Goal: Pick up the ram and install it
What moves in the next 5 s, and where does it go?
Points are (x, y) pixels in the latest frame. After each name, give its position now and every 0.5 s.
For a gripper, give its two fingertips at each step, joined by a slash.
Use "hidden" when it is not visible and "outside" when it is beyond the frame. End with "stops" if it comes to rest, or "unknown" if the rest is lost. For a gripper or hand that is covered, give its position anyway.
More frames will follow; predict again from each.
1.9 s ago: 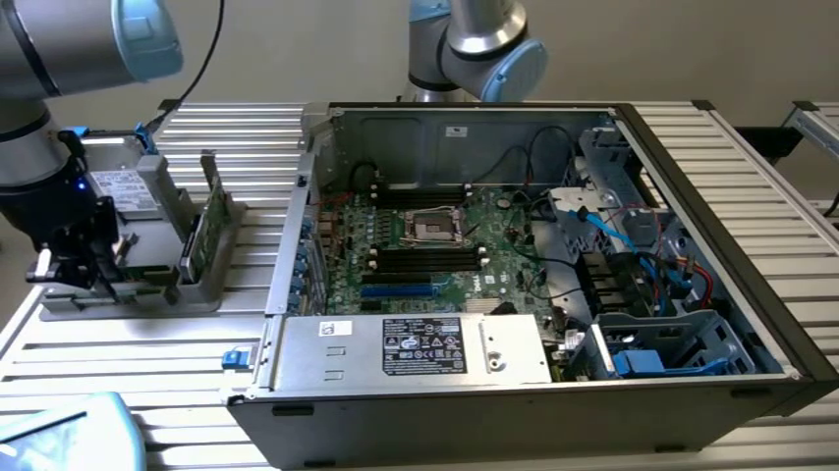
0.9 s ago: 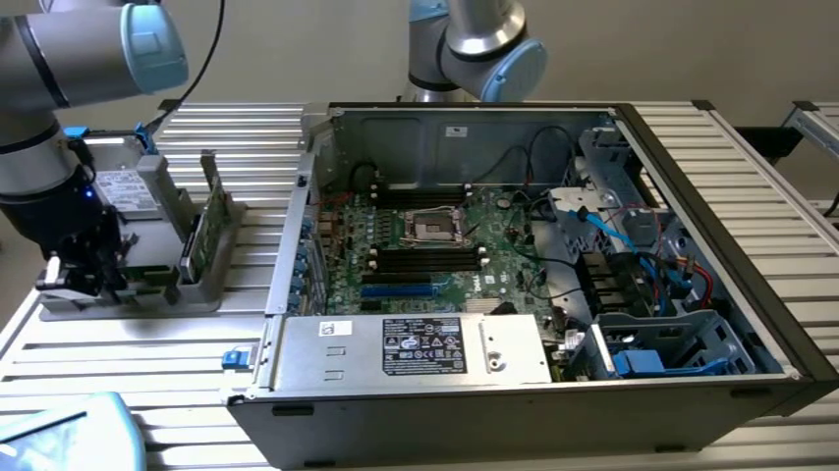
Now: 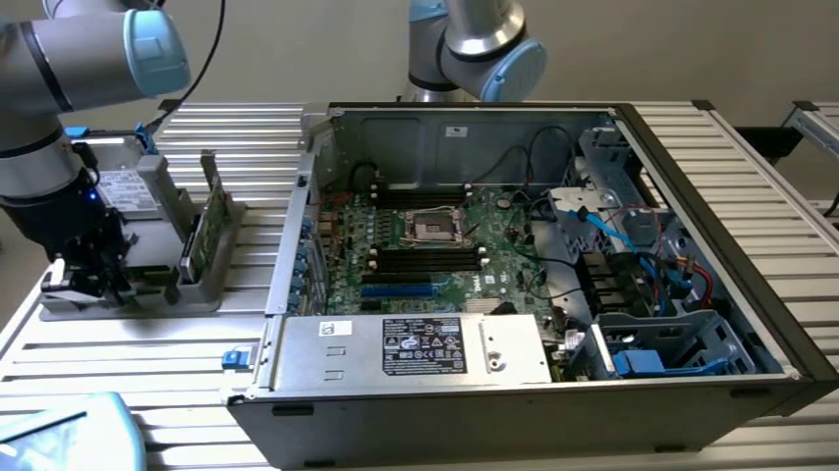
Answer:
gripper: (119, 292)/(113, 305) (120, 293)/(115, 307) (120, 293)/(115, 307) (119, 297)/(116, 302) (118, 299)/(117, 301) (118, 299)/(117, 301) (119, 298)/(118, 301) (118, 297)/(117, 299) (116, 294)/(115, 297) (113, 291)/(112, 293) (110, 286)/(109, 289)

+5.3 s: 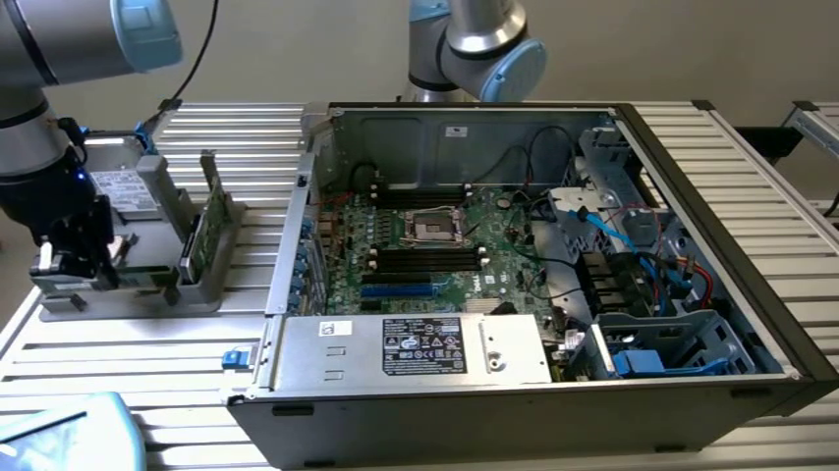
green RAM stick: (98, 280) (94, 275) (90, 270) (86, 264) (81, 259) (87, 253) (95, 246) (102, 239) (113, 232) (124, 225) (136, 219)
gripper: (107, 283)/(106, 286) (103, 278)/(102, 280) (99, 272)/(97, 274) (96, 265)/(95, 268) (99, 259)/(98, 261) (105, 253)/(104, 255) (113, 247)/(111, 249) (120, 240)/(119, 242) (129, 232)/(128, 234) (143, 226)/(142, 228) (156, 220)/(156, 222)

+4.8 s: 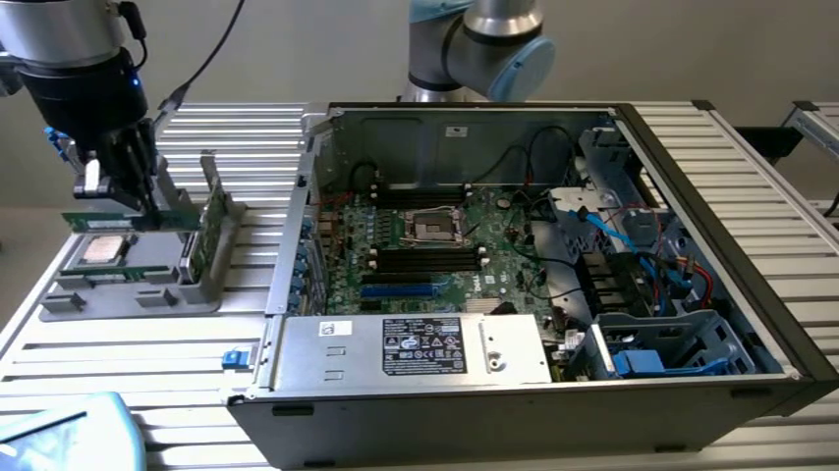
green RAM stick: (131, 221) (143, 215) (156, 209) (168, 203) (181, 197) (193, 192) (206, 187) (218, 183) (231, 178) (246, 174) (262, 171)
gripper: (152, 222)/(151, 225) (162, 215)/(161, 218) (173, 209)/(172, 212) (188, 204)/(187, 206) (202, 198)/(201, 201) (215, 192)/(215, 195) (223, 186)/(223, 188) (237, 183)/(236, 185) (252, 180)/(252, 182) (268, 177)/(267, 179) (283, 174)/(283, 177)

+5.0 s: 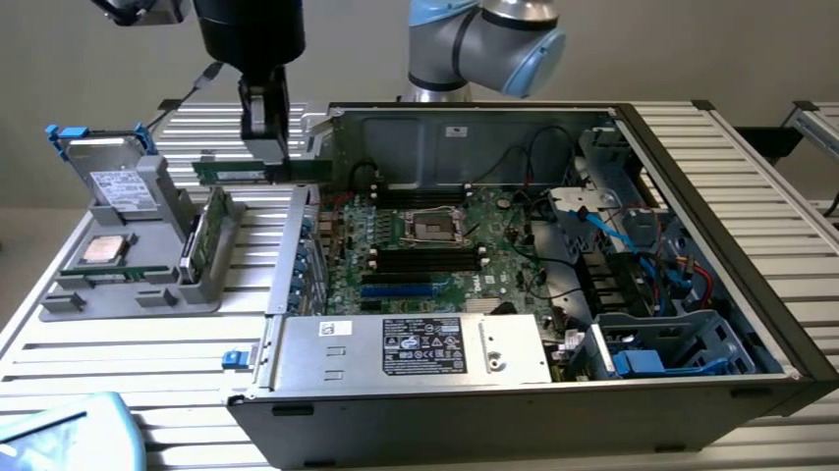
green RAM stick: (262, 171) (279, 169) (296, 167) (314, 164) (333, 163) (353, 161) (374, 160) (393, 163) (412, 166) (426, 170) (431, 175)
gripper: (283, 174)/(283, 177) (300, 172)/(300, 174) (316, 169)/(316, 172) (333, 167)/(334, 169) (352, 165)/(352, 168) (371, 164)/(372, 166) (392, 163)/(393, 165) (413, 163)/(414, 165) (432, 167)/(433, 169) (442, 173)/(443, 175) (444, 179)/(445, 182)

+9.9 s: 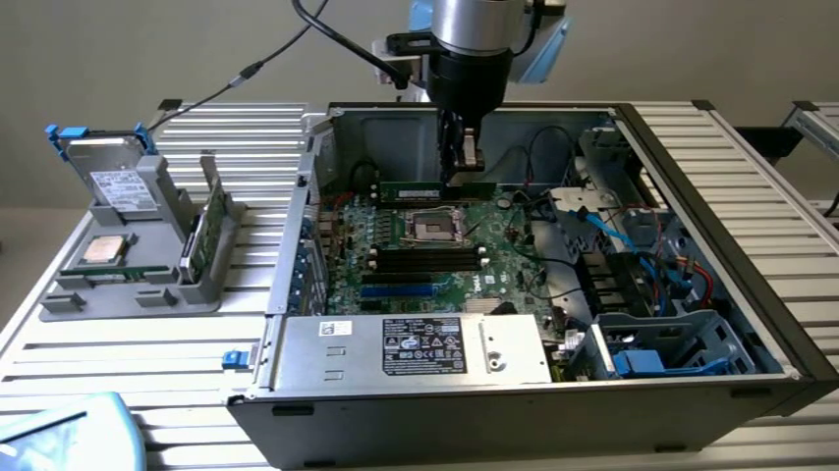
green RAM stick: (437, 192) (437, 194) (436, 198) (434, 203) (433, 209) (432, 214) (431, 220) (430, 225) (430, 230) (429, 235) (429, 239)
gripper: (448, 193)/(449, 195) (448, 194)/(449, 196) (447, 199)/(447, 201) (444, 205)/(445, 207) (442, 210)/(442, 212) (441, 216)/(441, 218) (440, 221)/(440, 223) (440, 226)/(440, 228) (439, 231)/(440, 233) (439, 236)/(440, 238) (439, 240)/(440, 242)

